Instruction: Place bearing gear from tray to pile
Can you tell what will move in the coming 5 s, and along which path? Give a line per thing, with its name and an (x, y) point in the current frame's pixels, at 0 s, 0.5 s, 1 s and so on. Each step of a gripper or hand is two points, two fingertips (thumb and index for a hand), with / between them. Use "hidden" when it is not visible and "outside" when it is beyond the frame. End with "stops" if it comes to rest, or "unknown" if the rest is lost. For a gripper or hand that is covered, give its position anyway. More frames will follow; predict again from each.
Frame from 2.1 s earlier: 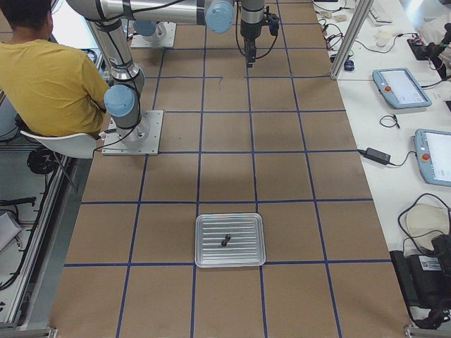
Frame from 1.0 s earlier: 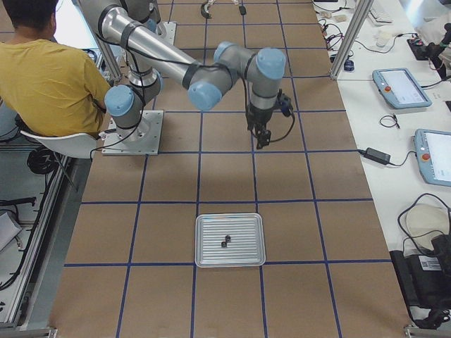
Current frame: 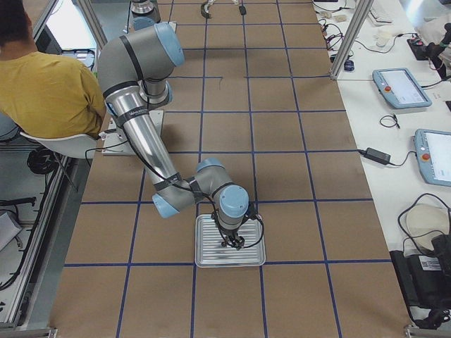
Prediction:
small black bearing gear: (228, 237) (228, 237) (228, 237) hidden hidden hidden (240, 92) (236, 83) (231, 70) stops
human hand on the left: outside outside (3, 40)/(5, 33) (6, 37)/(9, 31) (9, 35)/(14, 28) (19, 40)/(23, 34) (29, 47)/(33, 40) (32, 49)/(36, 42) stops
robot's right gripper: (219, 227)/(234, 245) (220, 228)/(235, 245) (222, 231)/(234, 245) (223, 235)/(231, 243) (227, 236)/(230, 240) (243, 191)/(247, 196) (241, 107)/(243, 111) (235, 70)/(236, 74) (230, 66)/(231, 69) (239, 66)/(242, 78) (245, 98)/(252, 113)

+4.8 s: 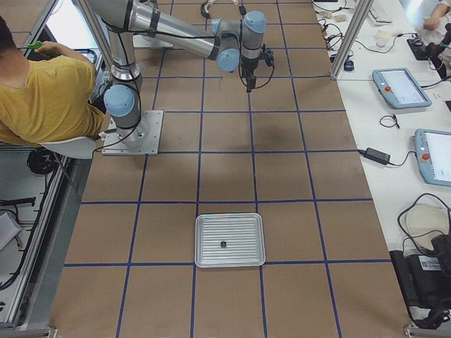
small black bearing gear: (231, 70) (231, 70) (231, 70) (231, 70) (231, 70) (231, 70) (231, 70) (232, 69) (239, 55) (246, 42) hidden
small black bearing gear: (223, 244) (223, 244) (223, 244) hidden hidden hidden hidden hidden hidden (238, 150) (235, 129)
human hand on the left: (35, 50)/(39, 43) (28, 50)/(33, 43) (21, 49)/(26, 43) (12, 40)/(13, 35) (4, 32)/(2, 29) outside outside outside outside (1, 31)/(0, 27) outside
robot's left gripper: outside (242, 0)/(243, 9) (244, 31)/(243, 41) (240, 52)/(240, 62) (236, 60)/(235, 70) (234, 64)/(234, 71) (233, 65)/(233, 71) (232, 66)/(232, 71) (232, 66)/(232, 69) (244, 46)/(244, 49) (251, 15)/(251, 18)
robot's right gripper: (244, 79)/(249, 93) (241, 138)/(249, 156) (225, 211)/(233, 232) (219, 229)/(228, 250) (219, 231)/(227, 251) (220, 234)/(226, 250) (219, 238)/(224, 248) (221, 238)/(223, 243) (235, 208)/(238, 213) (238, 162)/(240, 166) (238, 120)/(239, 124)

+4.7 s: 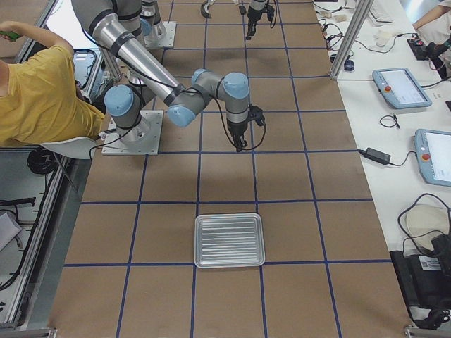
small black bearing gear: (238, 150) (234, 119) (229, 89) (226, 72) (229, 68) (233, 68) stops
human hand on the left: (1, 31)/(0, 27) outside outside outside outside outside outside (9, 23)/(10, 18) outside outside outside
robot's left gripper: (248, 36)/(248, 38) (249, 8)/(249, 10) outside (232, 1)/(232, 3) (231, 5)/(231, 6) (229, 5)/(229, 7) (228, 3)/(228, 7) outside/(240, 6) (253, 14)/(253, 23) (248, 39)/(247, 49) (236, 55)/(237, 65)
robot's right gripper: (237, 147)/(239, 151) (237, 109)/(238, 113) (229, 84)/(230, 88) (224, 68)/(225, 71) (231, 66)/(231, 70) (240, 66)/(242, 77) (246, 63)/(249, 76) (249, 46)/(252, 59) (242, 39)/(246, 52) stops

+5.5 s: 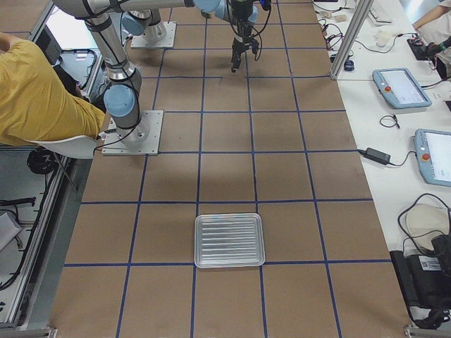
robot's left gripper: (232, 61)/(233, 71) (232, 64)/(233, 71) (235, 64)/(235, 67) (246, 35)/(247, 38) (241, 7)/(241, 9) (231, 4)/(231, 5) (228, 7)/(228, 9) stops

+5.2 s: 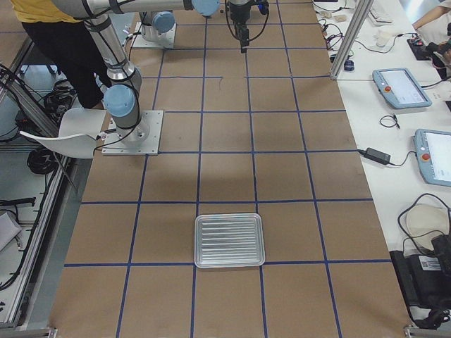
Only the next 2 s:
robot's left gripper: (227, 6)/(226, 9) outside/(233, 6) outside/(251, 1) outside outside

